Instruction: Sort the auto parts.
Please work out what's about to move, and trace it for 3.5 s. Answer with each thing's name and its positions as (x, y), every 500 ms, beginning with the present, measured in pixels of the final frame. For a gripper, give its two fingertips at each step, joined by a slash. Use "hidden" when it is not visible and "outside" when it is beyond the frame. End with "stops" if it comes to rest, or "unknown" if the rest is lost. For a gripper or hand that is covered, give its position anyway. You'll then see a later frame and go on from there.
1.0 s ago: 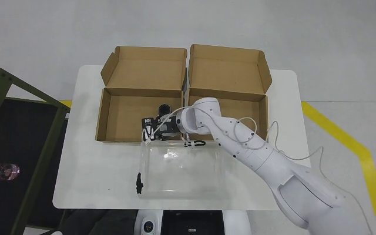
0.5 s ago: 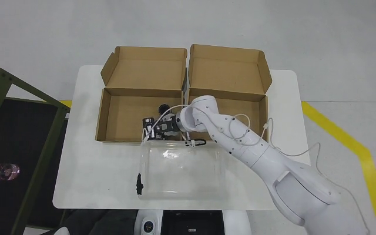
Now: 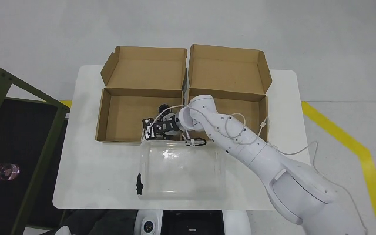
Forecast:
robot's right gripper: (155, 136)/(154, 125) (149, 131)/(147, 116) (143, 125)/(143, 108) (160, 131)/(162, 111) (195, 129)/(204, 110) (230, 124)/(247, 108) (252, 126)/(278, 112) (255, 136)/(298, 116)

